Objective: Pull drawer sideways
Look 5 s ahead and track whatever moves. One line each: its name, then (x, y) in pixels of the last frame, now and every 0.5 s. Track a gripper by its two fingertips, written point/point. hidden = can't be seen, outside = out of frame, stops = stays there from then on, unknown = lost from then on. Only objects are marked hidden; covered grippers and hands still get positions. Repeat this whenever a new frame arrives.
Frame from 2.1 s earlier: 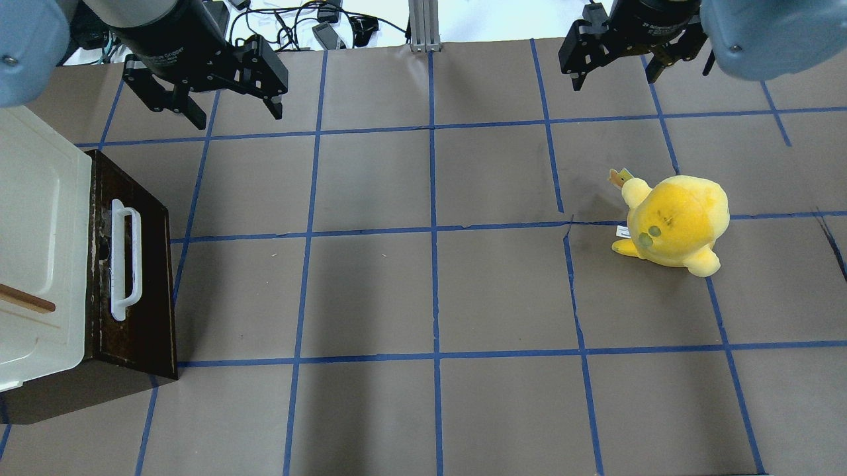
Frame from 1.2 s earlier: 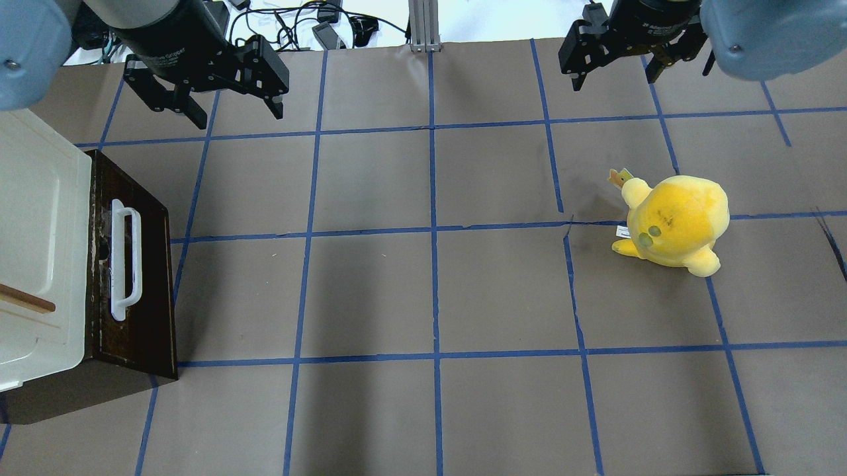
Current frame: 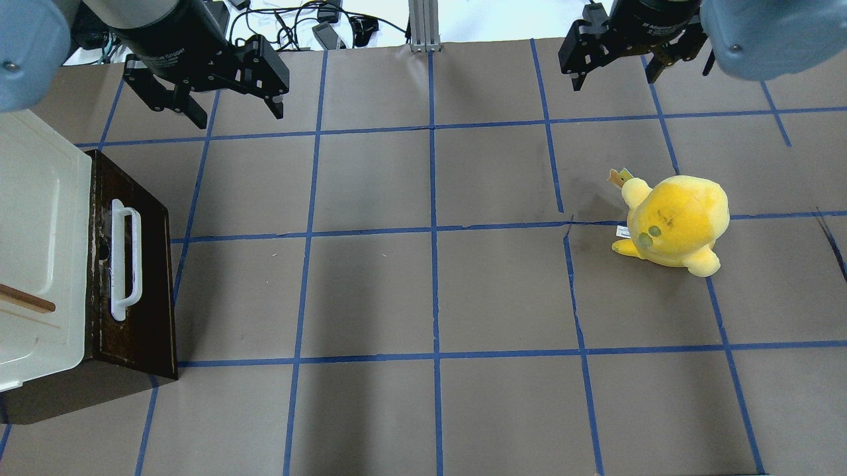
robot's left gripper: (208, 123)/(278, 113) (208, 123)/(277, 113) (207, 123)/(277, 113) (206, 123)/(276, 113) (217, 133)/(284, 124) (236, 199)/(296, 192) (181, 250)/(244, 248) (128, 275)/(188, 291) (115, 270)/(169, 292) (119, 265)/(172, 287) (124, 267)/(177, 287)

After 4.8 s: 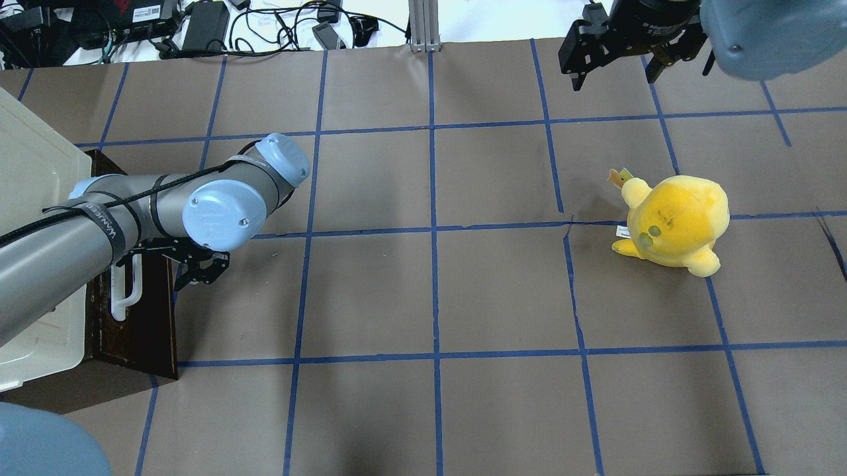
dark wooden drawer with white handle: (79, 263) (83, 263) (87, 262) (91, 262) (92, 262) (94, 262) (95, 262) (94, 262) (95, 261) (100, 261) (109, 260)
robot's left gripper: (122, 265)/(175, 286) (125, 269)/(179, 289) (136, 271)/(191, 286) (142, 269)/(198, 283) (147, 265)/(202, 280) (146, 261)/(199, 277) (140, 262)/(185, 278) (142, 267)/(163, 276) (140, 270)/(153, 275) (148, 267)/(161, 272) (157, 265)/(170, 270)

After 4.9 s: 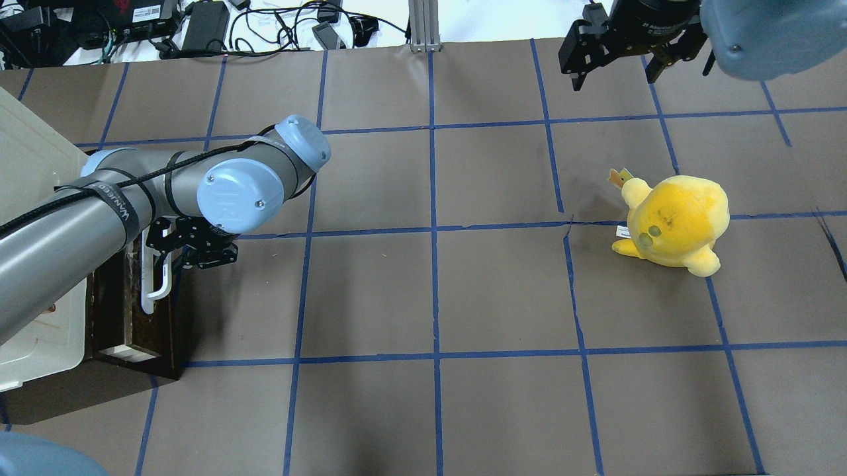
dark wooden drawer with white handle: (107, 260) (119, 259) (128, 259) (136, 258) (143, 257) (149, 257) stops
robot's left gripper: (155, 265)/(168, 270) (168, 263)/(181, 269) (180, 259)/(193, 264) (190, 257)/(202, 263) (195, 257)/(207, 263) (202, 256)/(214, 262) (203, 255)/(217, 261) (192, 225)/(245, 246) (196, 206)/(268, 217) (186, 203)/(265, 197) (173, 165)/(243, 150)

